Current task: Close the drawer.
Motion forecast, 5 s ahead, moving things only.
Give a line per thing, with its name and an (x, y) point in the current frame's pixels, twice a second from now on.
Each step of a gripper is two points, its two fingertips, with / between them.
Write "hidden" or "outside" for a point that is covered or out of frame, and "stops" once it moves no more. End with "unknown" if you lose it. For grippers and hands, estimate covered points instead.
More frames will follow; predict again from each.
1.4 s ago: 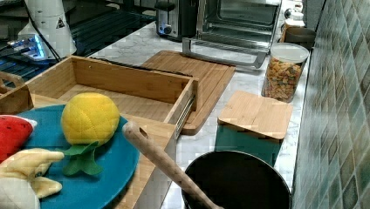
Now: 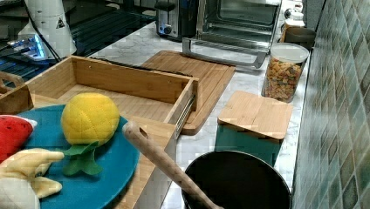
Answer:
wooden drawer: (114, 99) (114, 99) (114, 99) (114, 99) (103, 111) (90, 125) (76, 139) (69, 146) stops
black robot gripper: outside (184, 38)/(188, 38) (169, 51)/(173, 51) (150, 67)/(154, 68) (137, 81)/(141, 82) (126, 94)/(130, 95) (114, 107)/(119, 108) (109, 113)/(115, 114) stops

